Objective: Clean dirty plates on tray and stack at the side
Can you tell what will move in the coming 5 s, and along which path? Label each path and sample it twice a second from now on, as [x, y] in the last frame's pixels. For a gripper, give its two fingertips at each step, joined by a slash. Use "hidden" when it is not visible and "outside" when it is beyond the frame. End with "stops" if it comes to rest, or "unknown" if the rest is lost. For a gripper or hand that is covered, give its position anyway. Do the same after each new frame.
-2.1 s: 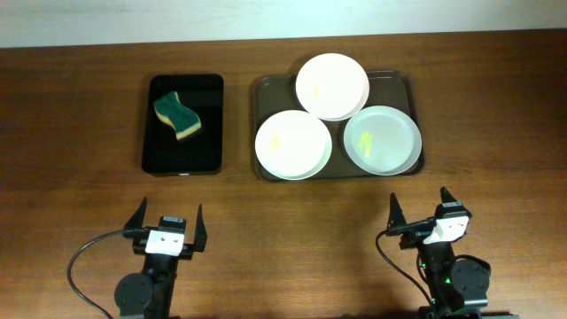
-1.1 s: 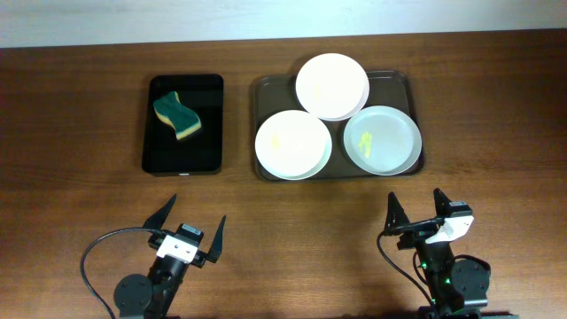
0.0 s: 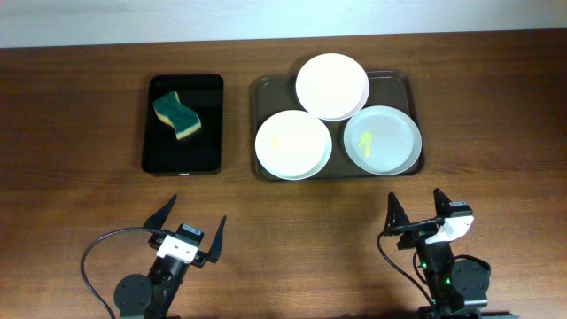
robot's left gripper: [177, 197]/[222, 216] [179, 194]/[224, 215] [212, 213]/[251, 253] [163, 118]/[210, 148] [146, 99]/[192, 98] [155, 125]/[190, 105] [155, 111]/[188, 93] [171, 126]/[190, 115] [167, 130]/[198, 111] [172, 121]/[188, 112] [177, 129]/[185, 124]
robot's right gripper: [392, 194]/[434, 190] [392, 194]/[434, 190] [392, 194]/[434, 190] [392, 194]/[434, 190] [391, 194]/[434, 190] [391, 194]/[434, 190] [392, 194]/[434, 190] [392, 194]/[434, 190] [391, 194]/[434, 190] [388, 195]/[428, 190] [378, 199]/[410, 186]

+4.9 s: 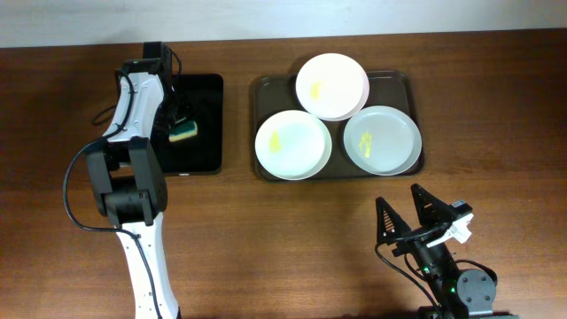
green and yellow sponge: [178, 120] [176, 121] [195, 132] [193, 133] [191, 129] [180, 108] stops
robot's left gripper: [172, 132]/[193, 121] [179, 128]/[179, 128] [193, 144]/[204, 139] [184, 138]/[199, 133] [194, 136]/[194, 136] [183, 116]/[183, 116] [181, 106]/[181, 106] [181, 111]/[181, 111] stops
robot's right gripper: [380, 198]/[413, 186] [386, 202]/[427, 185] [381, 176]/[424, 169] [380, 172]/[422, 165] [374, 175]/[399, 172] [374, 176]/[398, 173] [380, 174]/[409, 174] [337, 141]/[369, 138] [325, 117]/[340, 115] [322, 132]/[338, 129] [329, 140]/[332, 139]

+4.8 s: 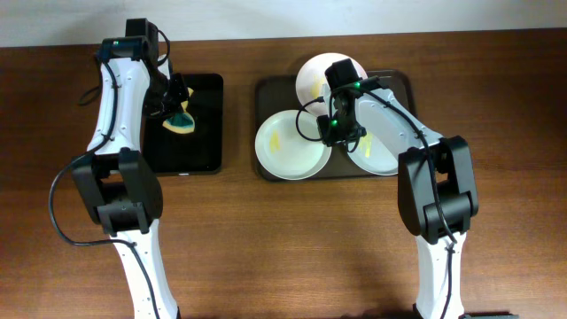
green and yellow sponge: [180, 113] [180, 113] [183, 105] [234, 113] [277, 124] [287, 144] [276, 140] [289, 129] [289, 133] [286, 134] [296, 129]
robot's left gripper: [181, 112]/[181, 112] [181, 112]/[181, 112] [184, 104]/[184, 104] [184, 79]/[184, 79] [287, 136]/[287, 136] [295, 143]/[295, 143] [269, 141]/[269, 141] [293, 124]/[293, 124] [298, 138]/[298, 138] [269, 129]/[269, 129] [300, 123]/[300, 123]

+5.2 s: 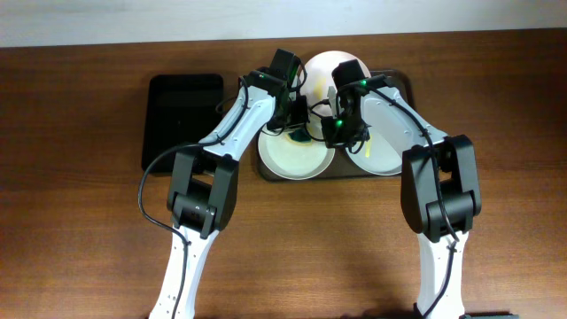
green and yellow sponge: [300, 127] [294, 136] [300, 137] [294, 142] [266, 130] [217, 112] [176, 113] stops
cream white plate: [296, 144] [295, 144] [294, 144] [298, 146] [300, 149] [305, 142] [311, 110] [312, 90] [305, 90] [392, 80] [464, 85]
robot's left gripper: [304, 125]/[304, 125] [268, 139]/[268, 139] [287, 131]/[287, 131] [302, 147]/[302, 147] [261, 143]/[261, 143] [204, 102]/[204, 102] [171, 111]/[171, 111] stops
robot's right gripper: [332, 146]/[333, 146] [332, 145]/[332, 145] [330, 145]/[330, 145] [333, 146]/[333, 146] [330, 147]/[330, 147] [342, 132]/[342, 132] [340, 79]/[340, 79] [329, 65]/[329, 64] [322, 63]/[322, 63] [419, 76]/[419, 76] [510, 107]/[510, 107]

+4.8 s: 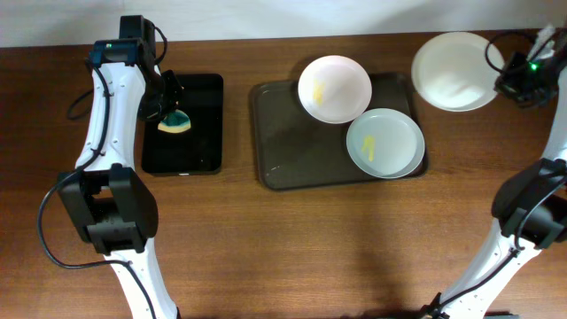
green and yellow sponge: [175, 113] [176, 115] [176, 113] [176, 113] [176, 113] [176, 113] [180, 113] [209, 113] [266, 116] [295, 129] [281, 126]
cream white plate: [458, 72] [474, 105] [466, 109] stops
pale pink plate: [335, 90] [335, 90] [335, 90] [335, 90] [325, 98] [311, 110] [302, 125] [303, 134] stops
robot's left gripper: [172, 112]/[172, 112] [174, 112]/[174, 112] [174, 111]/[174, 111] [174, 111]/[174, 111] [174, 111]/[174, 111] [174, 111]/[174, 111] [174, 111]/[174, 111] [210, 111]/[210, 111] [269, 110]/[269, 110] [303, 124]/[303, 124] [303, 139]/[303, 139]
robot's right gripper: [496, 88]/[496, 88] [506, 124]/[507, 125] [479, 115]/[492, 123] [363, 57]/[400, 60] [363, 88]/[375, 88] [354, 96]/[354, 96] [325, 126]/[325, 126] [338, 128]/[338, 128] stops

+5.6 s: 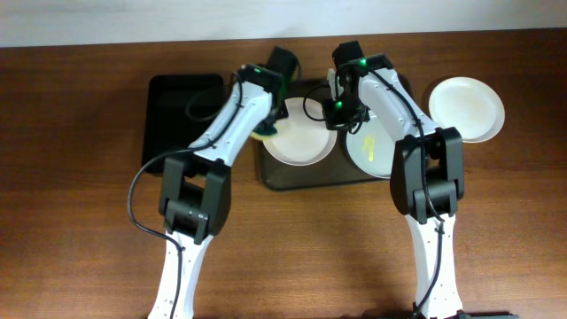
green and yellow sponge: [264, 122] [284, 124] [292, 122] [269, 113] [298, 118] [266, 123] [215, 110] [186, 108] [177, 109] stops
pale pink plate: [299, 131] [301, 131] [302, 131] [300, 131] [300, 132] [298, 132] [305, 121] [309, 94] [328, 79] [358, 74] [376, 71]
robot's left gripper: [260, 118]/[260, 118] [302, 116]/[302, 116] [284, 124]/[284, 124] [265, 102]/[265, 102] [303, 117]/[303, 117] [263, 122]/[263, 122] [217, 100]/[217, 100] [174, 105]/[174, 105] stops
robot's right gripper: [335, 128]/[335, 127] [336, 127]/[337, 127] [337, 127]/[337, 127] [337, 127]/[337, 127] [338, 128]/[338, 128] [329, 129]/[329, 129] [338, 114]/[338, 114] [332, 69]/[332, 69] [326, 54]/[326, 54] [346, 75]/[346, 75] [500, 86]/[501, 86]

